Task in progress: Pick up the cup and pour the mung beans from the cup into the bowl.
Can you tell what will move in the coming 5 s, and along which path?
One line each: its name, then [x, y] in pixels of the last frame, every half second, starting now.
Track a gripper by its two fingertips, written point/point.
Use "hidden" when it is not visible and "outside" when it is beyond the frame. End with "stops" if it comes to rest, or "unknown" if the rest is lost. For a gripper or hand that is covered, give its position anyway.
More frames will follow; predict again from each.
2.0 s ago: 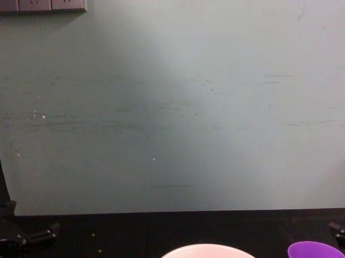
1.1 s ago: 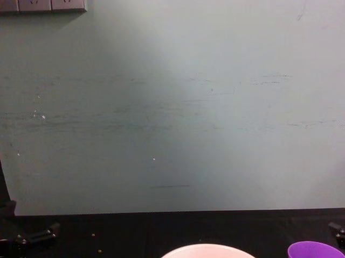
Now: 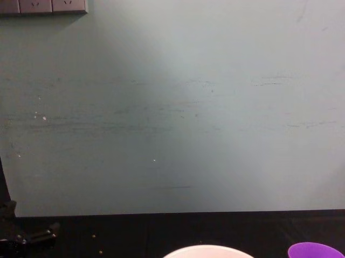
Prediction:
purple cup: [316, 253] [316, 253] [316, 253] [317, 252] [318, 249] [320, 241] [330, 163] [332, 129] stops
right gripper: outside outside outside outside [295, 253]/[324, 237] [295, 240]/[325, 220] [307, 144]/[336, 138] [312, 109]/[339, 106] [311, 111]/[339, 108] stops

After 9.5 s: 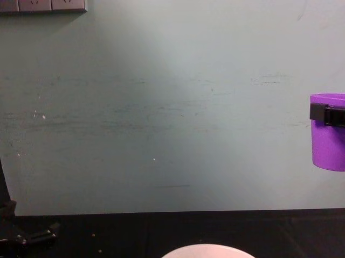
purple cup: [332, 132] [332, 132] [332, 132] [329, 132] [311, 133] [279, 171] [264, 183] [258, 188] [251, 197] [249, 209] [250, 210]
right gripper: [311, 111]/[339, 109] [311, 111]/[339, 109] [311, 111]/[339, 109] [307, 112]/[335, 109] [286, 116]/[312, 109] [251, 171]/[275, 141] [246, 204]/[255, 158] [245, 210]/[245, 163] [245, 220]/[231, 173] [252, 234]/[226, 185] [255, 237]/[225, 189]

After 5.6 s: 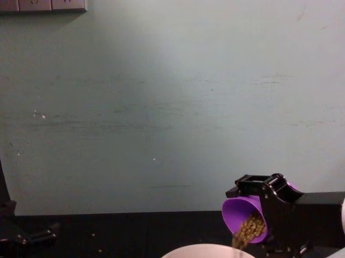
purple cup: [256, 212] [257, 212] [257, 210] [255, 206] [254, 203] [255, 202] [260, 202] [273, 183] [281, 196] [288, 218] [295, 241]
mung beans: [250, 229] [250, 232] [249, 231] [245, 236] hidden hidden hidden hidden hidden hidden hidden
right gripper: [260, 240]/[227, 195] [260, 241]/[226, 197] [261, 240]/[225, 196] [261, 237]/[222, 196] [261, 236]/[220, 197] [262, 234]/[222, 195] [266, 227]/[237, 179] [256, 202]/[264, 154] [258, 210]/[278, 170] [264, 227]/[289, 196] [270, 244]/[299, 223]

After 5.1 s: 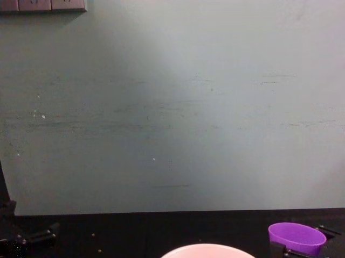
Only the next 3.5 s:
right gripper: [271, 247]/[301, 228] [271, 251]/[300, 231] [269, 254]/[300, 231] [270, 241]/[303, 216] [299, 187]/[337, 177] [332, 180]/[344, 173] [344, 182]/[344, 175] [344, 182]/[344, 175]

